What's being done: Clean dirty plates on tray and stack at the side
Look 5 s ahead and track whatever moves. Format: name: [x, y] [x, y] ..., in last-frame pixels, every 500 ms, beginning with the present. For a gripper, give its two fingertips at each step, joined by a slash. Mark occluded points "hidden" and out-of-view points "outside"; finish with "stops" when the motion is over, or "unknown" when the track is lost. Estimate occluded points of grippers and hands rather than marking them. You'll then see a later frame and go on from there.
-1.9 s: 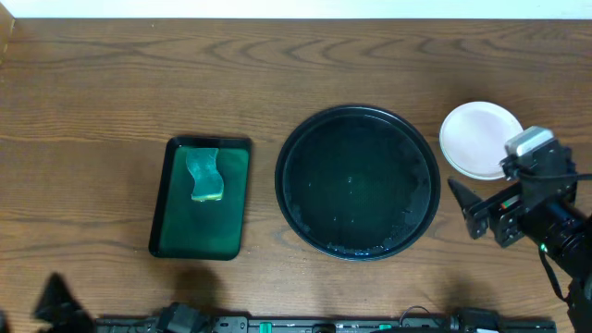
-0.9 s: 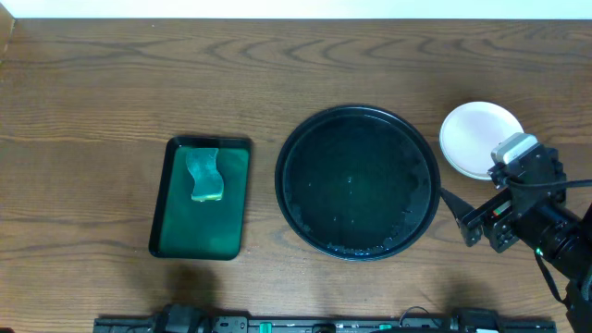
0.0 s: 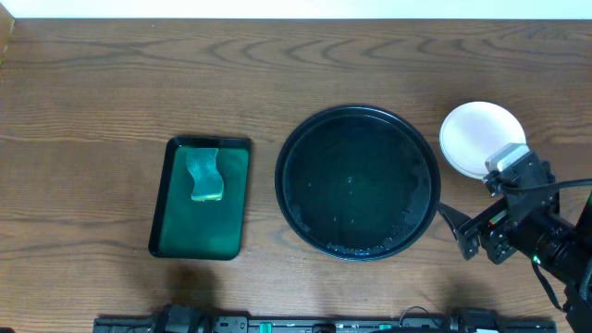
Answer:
robot's right gripper: [437, 203]/[491, 165] [437, 200]/[492, 172] [446, 182]/[506, 153] [451, 215]/[526, 187] [436, 195]/[500, 173] [438, 189]/[501, 173] [433, 185]/[488, 175] [428, 192]/[478, 185] stops

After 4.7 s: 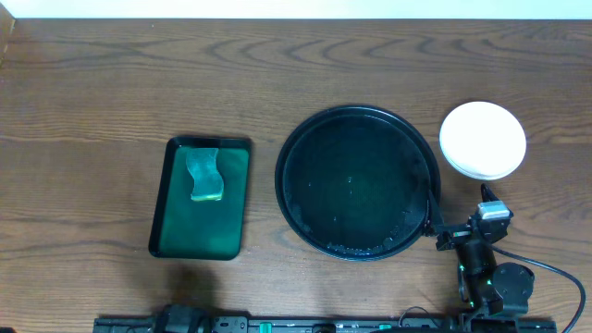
robot's left gripper: outside/[1, 326] outside/[1, 326] outside outside [53, 218]/[61, 197] [107, 209]/[113, 186] [132, 215]/[143, 189] [132, 209]/[165, 187] [135, 203]/[179, 190] [156, 193]/[201, 192] [163, 193]/[207, 192]

